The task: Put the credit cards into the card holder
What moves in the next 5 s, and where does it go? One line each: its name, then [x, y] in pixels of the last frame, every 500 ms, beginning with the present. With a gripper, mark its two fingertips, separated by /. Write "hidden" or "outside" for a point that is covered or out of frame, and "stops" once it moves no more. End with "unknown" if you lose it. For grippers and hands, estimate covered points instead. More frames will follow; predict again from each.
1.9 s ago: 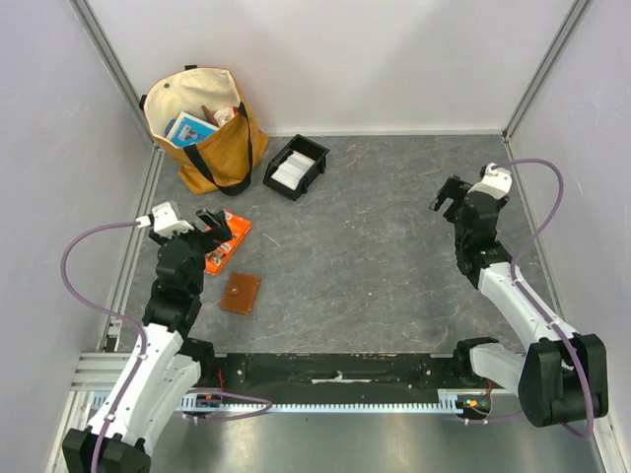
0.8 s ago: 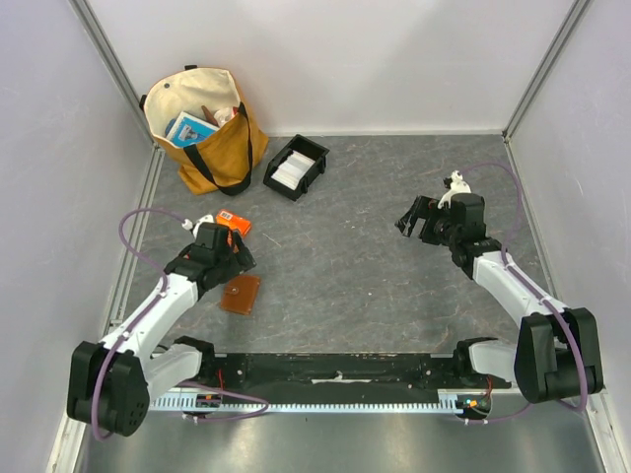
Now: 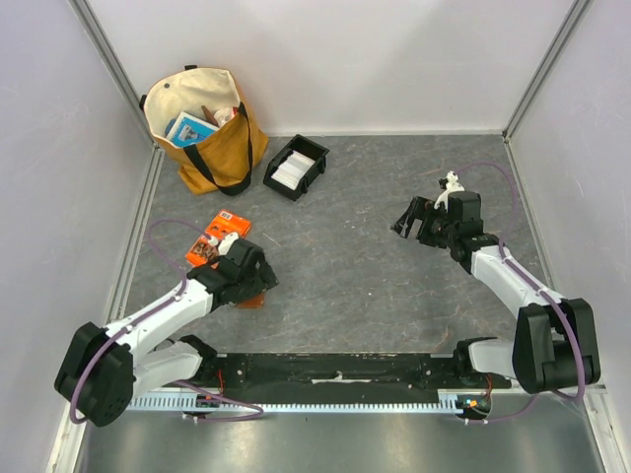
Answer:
brown leather card holder: [249, 291] [263, 284] [263, 282] [263, 282] [263, 282] [263, 282] [263, 282] [272, 288] [286, 296] [291, 299] [293, 299]
black tray of white cards: [296, 168] [296, 168] [296, 168] [297, 168] [316, 181] [337, 201] [356, 219] stops
robot's left gripper: [249, 294]/[275, 281] [263, 282]/[289, 270] [244, 272]/[273, 261] [241, 268]/[270, 257] [240, 268]/[269, 257] [241, 278]/[270, 268] [237, 280]/[265, 269] [242, 266]/[268, 255] [270, 288]/[291, 280] [263, 278]/[287, 270] [277, 281]/[299, 276]
robot's right gripper: [393, 227]/[418, 234] [346, 220]/[373, 222] [307, 161]/[333, 167] [312, 164]/[339, 167] [333, 181]/[361, 183] [369, 216]/[399, 217] [372, 215]/[402, 216] [353, 277]/[378, 279] [327, 302]/[349, 302] [293, 332]/[312, 332] [286, 316]/[302, 319]

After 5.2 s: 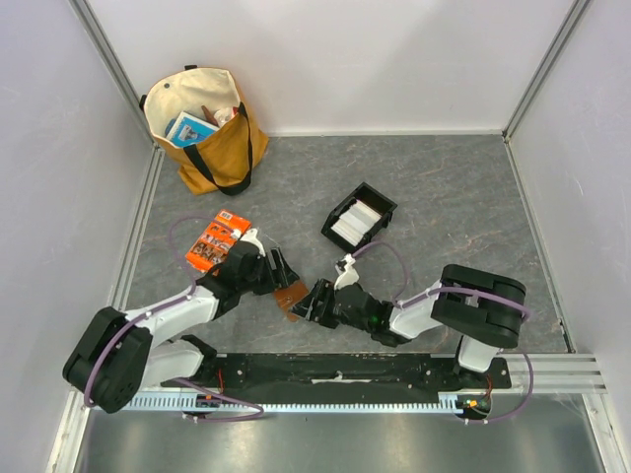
brown leather card holder: [293, 299] [299, 297] [307, 295] [310, 295] [311, 296] [311, 297] [311, 299] stops
robot's left gripper: [278, 283]/[298, 278] [285, 302]/[301, 295] [279, 299]/[302, 293] [284, 288]/[305, 285] [287, 294]/[307, 293] [294, 291]/[313, 291] [295, 291]/[312, 292] [288, 300]/[307, 300] [296, 302]/[306, 302] [305, 303]/[305, 303] [307, 301]/[307, 301]
robot's right gripper: [290, 309]/[305, 313] [309, 284]/[328, 288] [331, 284]/[352, 287] [318, 296]/[333, 299] [326, 297]/[338, 296] [320, 299]/[328, 296] [320, 303]/[328, 298] [318, 298]/[325, 291] [318, 299]/[324, 293] [322, 302]/[327, 297] [322, 307]/[326, 302]

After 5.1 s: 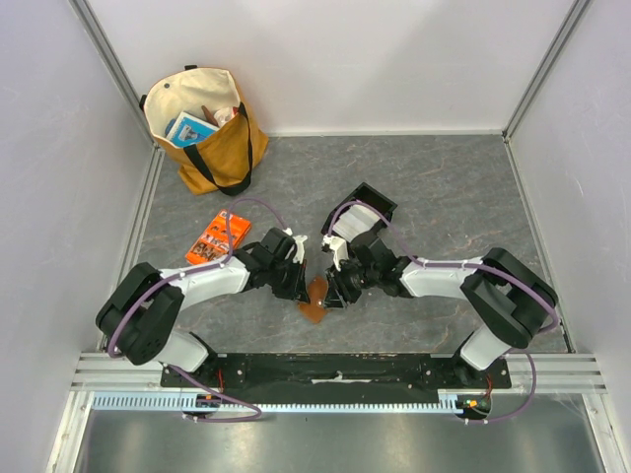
robot's left gripper: [308, 301]/[308, 301] [307, 301]/[307, 301] [305, 302]/[305, 302] [304, 301]/[304, 301] [304, 300]/[304, 300] [308, 299]/[308, 299] [305, 286]/[305, 286] [287, 292]/[301, 290] [266, 278]/[294, 274] [263, 276]/[292, 272] [260, 276]/[289, 272]
robot's right gripper: [322, 308]/[326, 302] [322, 305]/[323, 304] [317, 310]/[317, 310] [316, 311]/[316, 311] [316, 312]/[316, 312] [316, 335]/[316, 335] [343, 328]/[344, 327] [334, 297]/[357, 293] [326, 282]/[357, 284] [330, 272]/[360, 278] [310, 288]/[337, 291]

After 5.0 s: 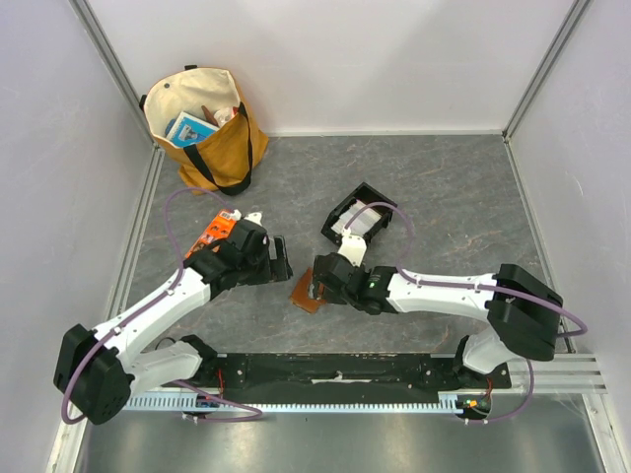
brown leather card holder: [311, 290] [312, 291] [315, 291] [320, 290] [325, 288] [326, 287] [328, 286] [325, 289] [323, 291] stops
robot's left gripper: [260, 276]/[289, 272] [259, 275]/[288, 271] [261, 276]/[290, 272] [270, 277]/[294, 275] [303, 278]/[314, 280] [319, 288]/[324, 289] [318, 289]/[323, 290] [318, 290]/[322, 291] [312, 295]/[316, 296] stops
robot's right gripper: [310, 288]/[337, 291] [311, 293]/[330, 295] [326, 299]/[335, 301] [341, 297]/[342, 297] [351, 297]/[351, 297] [355, 294]/[357, 295] [363, 290]/[365, 291] [363, 294]/[365, 294] [366, 297]/[369, 297] [358, 289]/[360, 289] [332, 291]/[333, 291]

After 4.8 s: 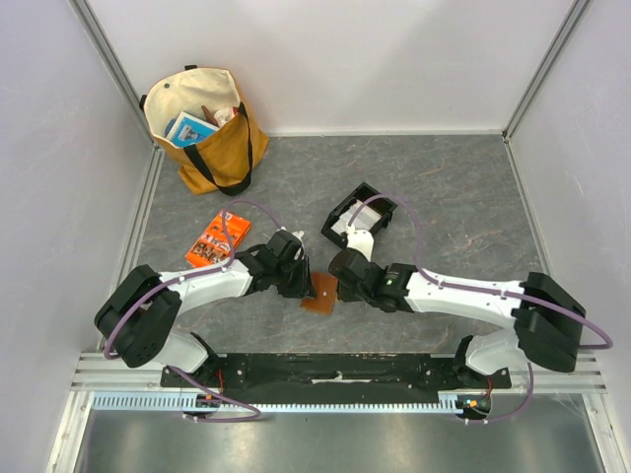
black tray of white cards: [359, 219] [359, 219] [359, 219] [359, 219] [359, 219] [360, 220] [366, 227] [369, 230] [370, 238] [371, 245] [373, 248]
robot's left gripper: [311, 296]/[315, 295] [311, 296]/[315, 295] [311, 296]/[315, 296] [311, 296]/[315, 296] [306, 289]/[319, 288] [297, 288]/[314, 287] stops
robot's right gripper: [338, 287]/[339, 287] [329, 290]/[330, 290] [338, 299]/[339, 298] [347, 295]/[349, 295] [346, 227]/[362, 227] [363, 213]/[379, 213] [376, 231]/[393, 230] [358, 234]/[378, 230] [351, 245]/[366, 240] [364, 255]/[381, 250] [375, 247]/[391, 243]

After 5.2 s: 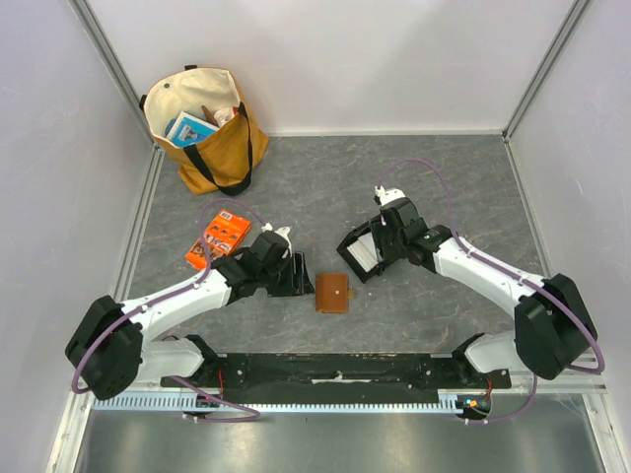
robot's right gripper: [379, 251]/[394, 246] [376, 236]/[399, 230] [370, 232]/[396, 226] [368, 235]/[392, 230] [376, 234]/[390, 231] [380, 233]/[390, 232] [383, 233]/[390, 232] [387, 231]/[391, 230] [383, 232]/[389, 232] [385, 232]/[387, 232] [393, 226]/[393, 226]

